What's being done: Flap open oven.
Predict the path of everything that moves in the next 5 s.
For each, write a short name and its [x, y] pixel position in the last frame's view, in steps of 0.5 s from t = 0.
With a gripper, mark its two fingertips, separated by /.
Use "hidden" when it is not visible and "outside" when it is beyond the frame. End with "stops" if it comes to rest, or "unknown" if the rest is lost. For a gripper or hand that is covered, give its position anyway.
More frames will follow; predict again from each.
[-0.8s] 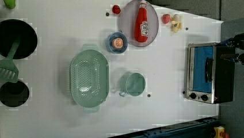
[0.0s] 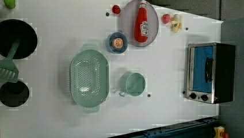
blue oven door with black handle: [202, 69] [202, 69] [202, 69] [202, 69] [202, 69] [202, 69] [202, 69] [200, 69] [194, 69] [186, 69] [183, 69]
robot gripper: outside outside [238, 82]/[239, 81] [238, 78]/[238, 77] [220, 75]/[220, 73] [211, 73]/[211, 72] [209, 73]/[209, 72] [202, 72]/[202, 70] [189, 71]/[189, 69] [175, 70]/[175, 69] [171, 70]/[171, 68]

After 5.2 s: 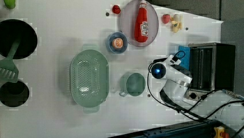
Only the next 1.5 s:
robot gripper: [171, 70]/[171, 68] [175, 60]/[175, 58] [194, 59]/[194, 57] [224, 64]/[224, 62]

